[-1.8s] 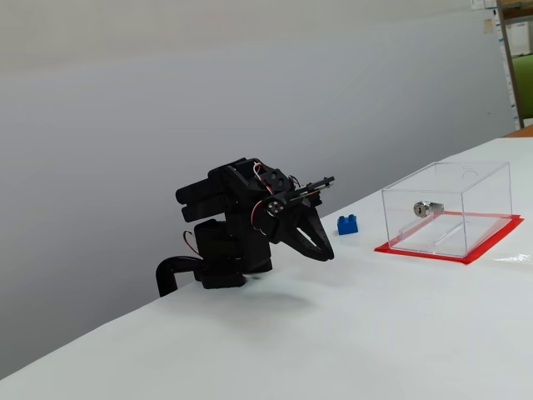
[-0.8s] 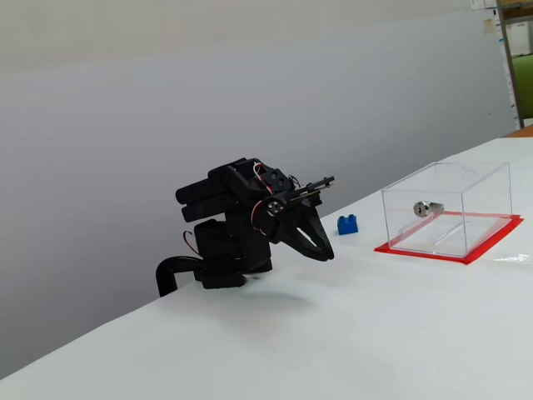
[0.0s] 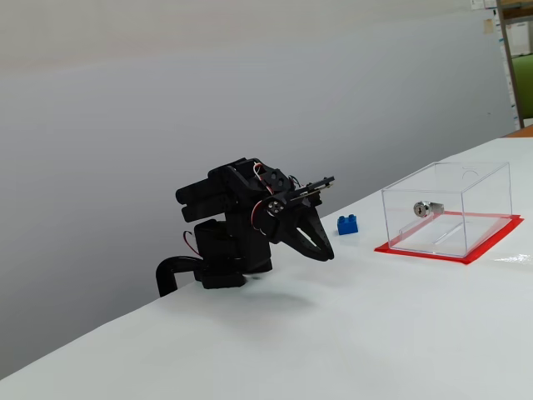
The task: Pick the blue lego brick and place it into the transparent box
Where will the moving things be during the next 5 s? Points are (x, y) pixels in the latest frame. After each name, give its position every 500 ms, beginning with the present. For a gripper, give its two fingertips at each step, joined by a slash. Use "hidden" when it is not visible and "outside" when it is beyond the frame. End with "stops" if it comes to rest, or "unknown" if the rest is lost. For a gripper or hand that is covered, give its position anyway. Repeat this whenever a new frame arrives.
gripper: (327, 275)/(327, 276) (327, 275)/(327, 276) (327, 275)/(327, 276) (327, 275)/(327, 276) (327, 275)/(327, 276) (327, 275)/(327, 276) (327, 275)/(327, 276) (327, 275)/(327, 276) (332, 270)/(331, 270) (335, 223)/(334, 223) (348, 208)/(348, 208)

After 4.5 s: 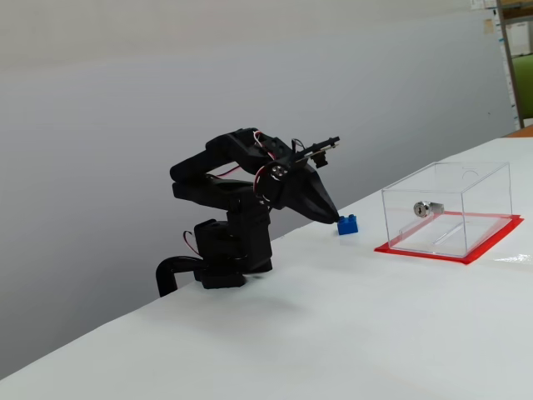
gripper: (335, 223)/(334, 223) (348, 208)/(348, 208) (348, 196)/(348, 196) (331, 194)/(331, 194) (338, 186)/(339, 186) (342, 188)/(342, 188) (333, 205)/(333, 205) (334, 206)/(335, 207) (334, 208)/(341, 215) (345, 202)/(353, 211) (346, 204)/(352, 214)

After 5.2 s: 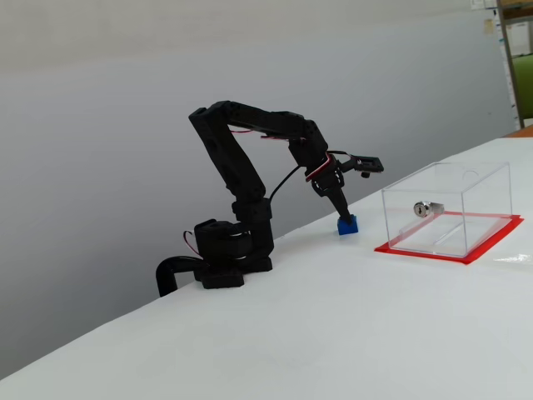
gripper: (345, 207)/(351, 217) (341, 212)/(346, 221) (343, 219)/(348, 228) (348, 215)/(354, 225) (349, 207)/(355, 217) (359, 204)/(366, 214) (355, 207)/(361, 216) (354, 207)/(360, 216) (353, 208)/(359, 217) (352, 216)/(357, 225) (352, 216)/(355, 221)

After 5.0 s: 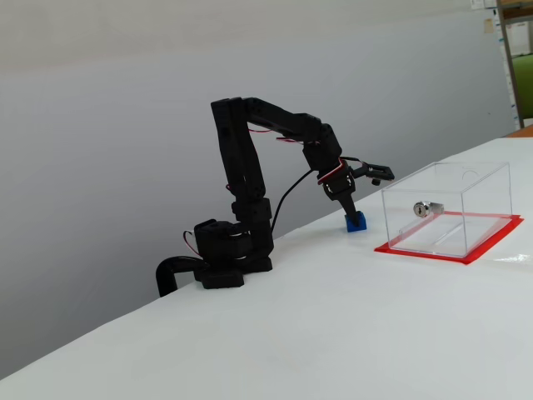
blue lego brick: (356, 222) (356, 222) (359, 193) (355, 155) (366, 126) (387, 123) (411, 133) (430, 149) (455, 209) (463, 218) (463, 218)
gripper: (352, 216)/(355, 221) (352, 216)/(355, 221) (355, 187)/(359, 192) (344, 150)/(351, 153) (358, 121)/(365, 121) (380, 119)/(385, 119) (405, 132)/(410, 133) (423, 134)/(428, 134) (424, 137)/(431, 138) (424, 133)/(432, 134) (413, 102)/(413, 102)

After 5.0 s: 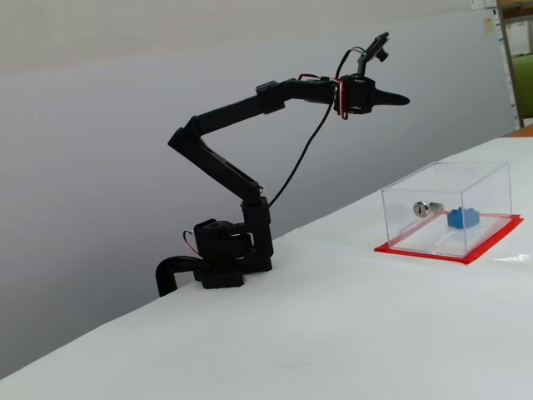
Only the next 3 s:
gripper: (413, 102)/(413, 102) (370, 105)/(370, 105) (348, 155)/(348, 155) (344, 242)/(344, 242) (334, 267)/(334, 267) (329, 275)/(329, 275) (329, 275)/(329, 275)

